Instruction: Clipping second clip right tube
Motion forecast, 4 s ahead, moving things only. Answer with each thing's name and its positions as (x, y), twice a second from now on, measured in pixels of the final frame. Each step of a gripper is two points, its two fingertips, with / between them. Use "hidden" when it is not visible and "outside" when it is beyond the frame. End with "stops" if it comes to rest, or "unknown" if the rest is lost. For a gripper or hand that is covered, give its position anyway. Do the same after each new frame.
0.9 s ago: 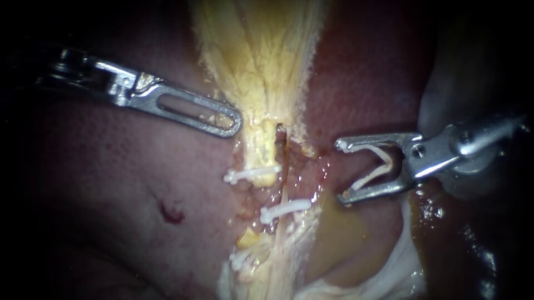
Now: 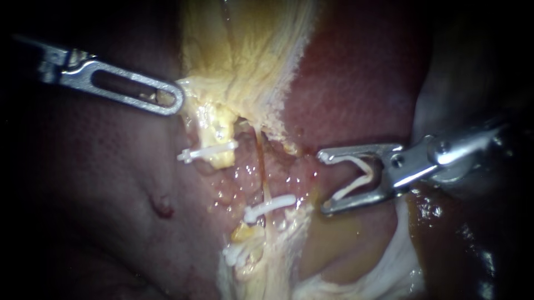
white surgical clip: (350, 177) (315, 184) (290, 191) (277, 199) (270, 207) (266, 215) (266, 219) (265, 217) (265, 213)
right gripper: (319, 155)/(323, 209) (286, 166)/(288, 215) (262, 177)/(263, 221) (247, 185)/(249, 229) (239, 194)/(246, 238) (234, 204)/(243, 248) (233, 209)/(243, 250) (232, 213)/(240, 240) (231, 214)/(234, 225)

